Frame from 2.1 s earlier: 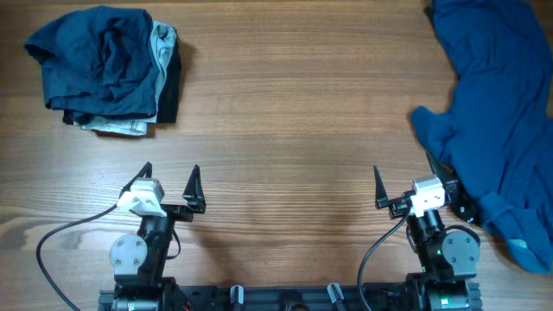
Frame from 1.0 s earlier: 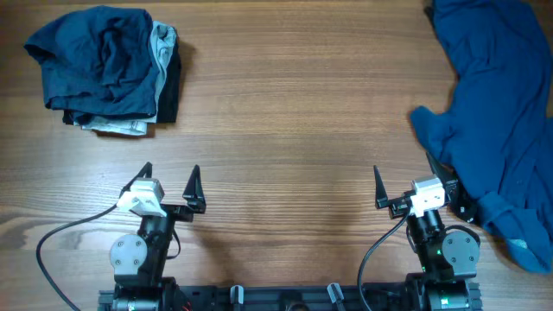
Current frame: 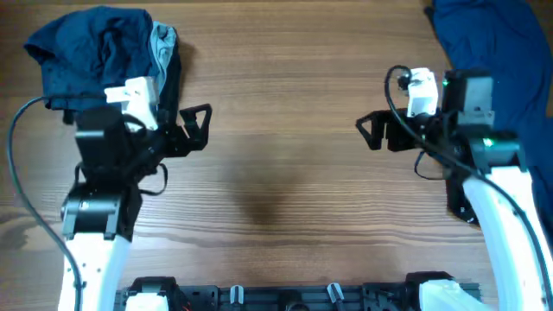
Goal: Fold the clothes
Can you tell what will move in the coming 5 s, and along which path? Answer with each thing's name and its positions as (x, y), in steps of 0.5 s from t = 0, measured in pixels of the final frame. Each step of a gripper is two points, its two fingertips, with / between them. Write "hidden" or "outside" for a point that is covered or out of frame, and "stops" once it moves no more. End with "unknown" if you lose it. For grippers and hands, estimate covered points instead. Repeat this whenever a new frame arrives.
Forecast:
blue polo shirt: (499, 128) (499, 128) (499, 128) (498, 127) (496, 124) (492, 119) (474, 116) (435, 115) (397, 114) (398, 144) (404, 141)
robot's left gripper: (169, 112)/(209, 108) (217, 111)/(258, 111) (223, 115)/(264, 115) (223, 114)/(264, 115) (223, 114)/(264, 115) (223, 114)/(264, 115) (222, 117)/(263, 117) (217, 107)/(258, 105) (218, 92)/(259, 91) (261, 89)/(294, 88) (302, 125)/(332, 148)
robot's right gripper: (359, 123)/(398, 118) (477, 113)/(513, 142) (436, 132)/(466, 148) (447, 151)/(458, 157) (433, 113)/(434, 113) (383, 67)/(411, 70) (412, 122)/(445, 129) (436, 111)/(436, 111) (449, 49)/(450, 49) (476, 95)/(477, 95) (462, 64)/(463, 65)

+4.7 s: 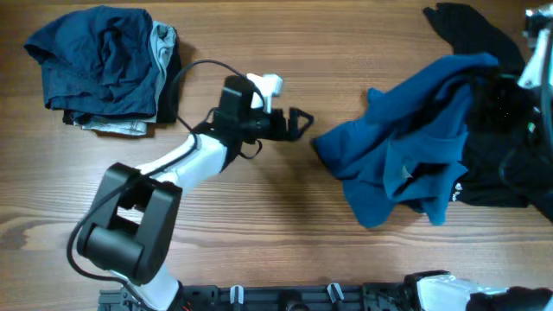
blue polo shirt: (405, 143) (404, 140) (404, 140) (400, 137) (366, 115) (320, 104) (298, 121) (296, 116) (293, 112) stops
robot's left gripper: (282, 114)/(310, 117) (300, 121)/(331, 140) (315, 125)/(342, 147) (329, 142)/(329, 142) (209, 42)/(209, 42) (90, 39)/(91, 39) (120, 32)/(120, 32) (148, 32)/(181, 22) (166, 65)/(205, 54) (174, 42)/(203, 30) (169, 37)/(207, 30)
robot's right gripper: (471, 72)/(472, 72) (462, 64)/(463, 64) (462, 64)/(463, 64) (462, 64)/(463, 64) (475, 44)/(476, 44) (525, 63)/(526, 63) (440, 17)/(441, 18) (367, 6)/(399, 9) (334, 38)/(370, 41) (333, 25)/(368, 39) (331, 28)/(367, 41)

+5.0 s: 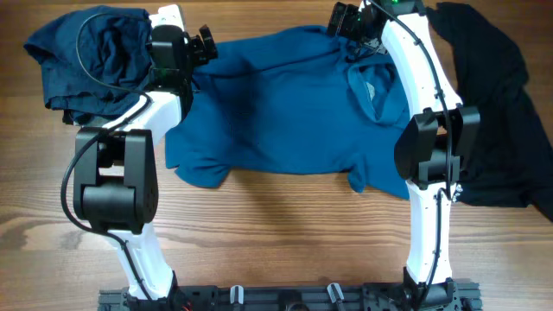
robot's left gripper: (169, 37)/(207, 30) (169, 37)/(208, 37) (175, 34)/(196, 34) (185, 29)/(185, 29) (172, 2)/(190, 3) (188, 35)/(203, 36) (181, 39)/(202, 41) (189, 50)/(201, 52) (175, 21)/(175, 21) stops
robot's right gripper: (331, 28)/(367, 41) (331, 28)/(367, 41) (331, 29)/(367, 42) (330, 30)/(366, 43) (324, 32)/(359, 46) (324, 33)/(359, 46) (324, 34)/(359, 45) (324, 34)/(359, 45) (331, 36)/(363, 44) (353, 43)/(354, 43) (348, 93)/(375, 93)

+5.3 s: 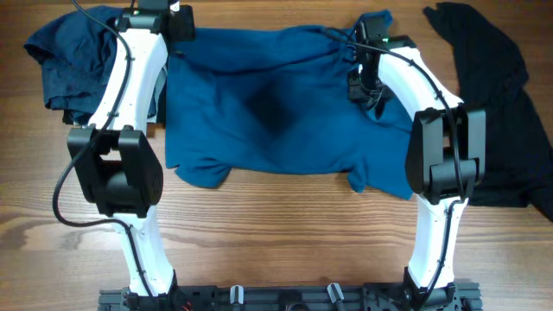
blue polo shirt: (294, 104) (302, 104) (304, 103) (304, 103) (304, 103) (305, 108) (307, 114) (311, 118) stops
robot's left gripper: (175, 23)/(175, 23) (175, 24)/(175, 24) (175, 24)/(175, 24) (175, 26)/(175, 26) (175, 27)/(175, 27) (170, 28)/(170, 28) (167, 71)/(167, 71) (155, 80)/(194, 77) (136, 95)/(183, 78) (199, 186)/(220, 172) (196, 169)/(196, 169)
robot's right gripper: (357, 97)/(373, 96) (440, 81)/(448, 85) (386, 42)/(414, 50) (387, 53)/(395, 56) (388, 57)/(396, 60) (423, 42)/(423, 43) (428, 69)/(429, 69) (432, 80)/(458, 93) (473, 76)/(507, 92) (396, 149)/(422, 162) (385, 159)/(411, 171)

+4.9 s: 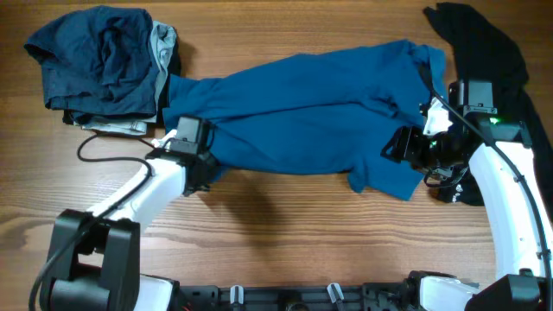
blue polo shirt: (314, 118) (315, 117) (315, 116) (312, 118) (311, 119) (311, 119) (317, 133) (314, 133) (308, 128) (308, 128) (302, 124)
robot's left gripper: (201, 173)/(203, 171) (180, 161)/(180, 161) (180, 161)/(180, 161) (167, 152)/(167, 152) (171, 160)/(171, 160) (171, 159)/(171, 159) (164, 177)/(164, 177) (177, 167)/(177, 167) (163, 171)/(186, 151) (158, 177)/(188, 151) (169, 150)/(170, 150)
robot's right gripper: (384, 153)/(410, 164) (388, 185)/(407, 197) (393, 192)/(393, 193) (410, 159)/(410, 159) (382, 179)/(402, 190) (371, 181)/(373, 182) (397, 193)/(398, 193) (381, 98)/(381, 98) (387, 100)/(408, 106) (377, 102)/(398, 108) (377, 105)/(398, 111)

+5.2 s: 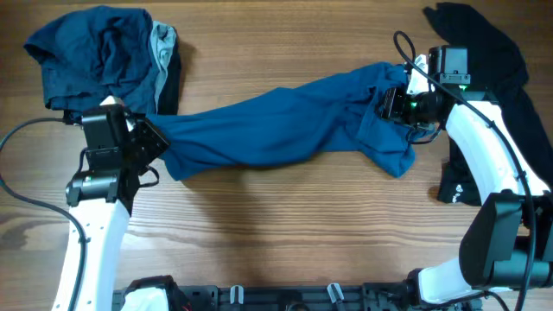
blue polo shirt: (299, 122) (313, 121) (330, 121) (324, 121) (323, 121) (328, 121) (332, 120) (328, 120) (320, 121) (307, 122) (283, 135)
robot's left gripper: (154, 133)/(155, 133) (201, 106)/(201, 106) (292, 93)/(292, 93) (270, 86)/(305, 82) (223, 115)/(250, 111) (262, 98)/(262, 98) (275, 102)/(312, 105) (244, 95)/(286, 94) (197, 106)/(238, 97) (168, 108)/(209, 93) (102, 111)/(143, 85)
robot's right gripper: (376, 109)/(396, 115) (365, 113)/(384, 117) (365, 115)/(384, 120) (365, 116)/(384, 121) (365, 116)/(384, 121) (366, 116)/(385, 120) (380, 113)/(398, 120) (411, 92)/(435, 99) (406, 104)/(409, 105) (362, 68)/(362, 68) (230, 124)/(231, 123)

